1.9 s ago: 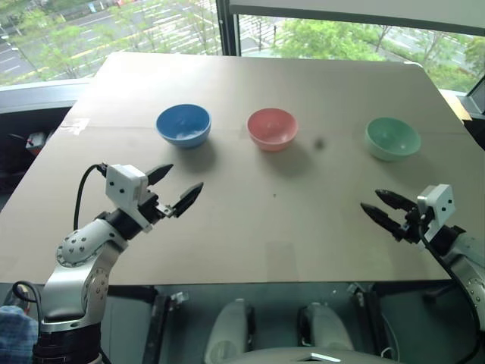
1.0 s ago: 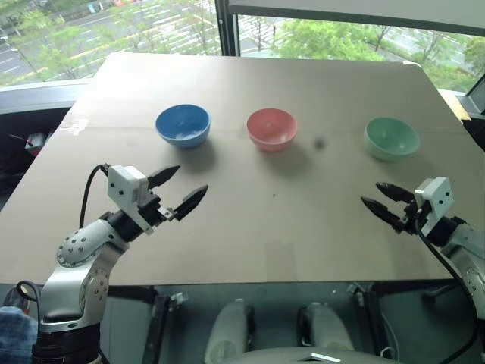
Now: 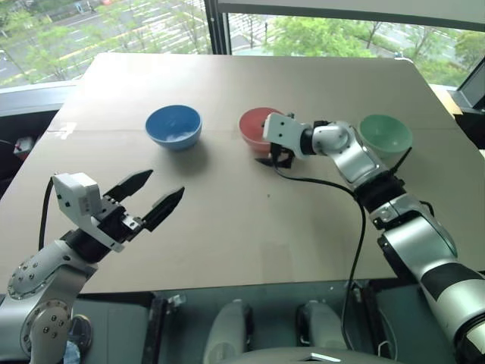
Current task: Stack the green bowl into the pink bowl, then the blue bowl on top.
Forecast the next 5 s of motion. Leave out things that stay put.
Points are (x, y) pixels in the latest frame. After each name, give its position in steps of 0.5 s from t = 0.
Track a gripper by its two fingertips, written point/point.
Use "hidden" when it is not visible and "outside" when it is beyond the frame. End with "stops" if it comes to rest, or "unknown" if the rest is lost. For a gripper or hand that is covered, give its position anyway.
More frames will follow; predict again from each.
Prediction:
pink bowl: (264, 129) (258, 129) (262, 123) (265, 140) (272, 179) (274, 188) stops
green bowl: (385, 136) (378, 134) (378, 134) (379, 134) (380, 134) (383, 135) (383, 136) (384, 135) (383, 133) (365, 126) (301, 149)
left gripper: (153, 170)/(184, 187) (134, 180)/(164, 206) (126, 180)/(157, 206) (127, 182)/(158, 209) (136, 175)/(164, 202) (142, 172)/(169, 199) (167, 162)/(190, 191) (186, 157)/(207, 187) (186, 162)/(207, 190) (186, 165)/(206, 195) (175, 174)/(196, 199)
right gripper: (262, 126)/(254, 159) (259, 132)/(250, 154) (259, 133)/(254, 146) (265, 156)/(261, 166) (271, 196)/(273, 206) (283, 179)/(284, 209) (334, 146)/(324, 172) (372, 132)/(356, 151) (369, 141)/(359, 154) (355, 137)/(346, 145) (302, 168)/(291, 181)

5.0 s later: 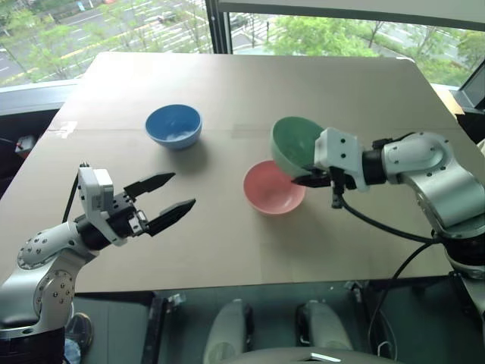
pink bowl: (274, 188) (274, 188) (277, 189) (280, 190) stops
green bowl: (301, 149) (270, 185) (276, 185) (280, 186) (280, 186) (280, 186) (280, 186) (285, 185) (279, 183) (283, 184) (283, 184)
blue bowl: (173, 127) (173, 127) (177, 126) (181, 125) (181, 125) (185, 125) (246, 102) (271, 154) (272, 178) (281, 178) (282, 178)
left gripper: (175, 174)/(196, 199) (177, 171)/(198, 199) (179, 151)/(203, 174) (182, 134)/(209, 154) (186, 136)/(207, 153) (192, 137)/(205, 147) (250, 123)/(258, 131) (262, 178)/(268, 190) (271, 190)/(263, 209) (250, 145)/(256, 168) (201, 172)/(216, 188)
right gripper: (302, 168)/(291, 181) (267, 175)/(264, 202) (324, 152)/(315, 181) (370, 134)/(356, 163) (374, 133)/(358, 164) (377, 136)/(360, 166) (375, 138)/(359, 168) (370, 138)/(355, 168) (368, 141)/(354, 172) (367, 149)/(353, 179) (372, 175)/(358, 200)

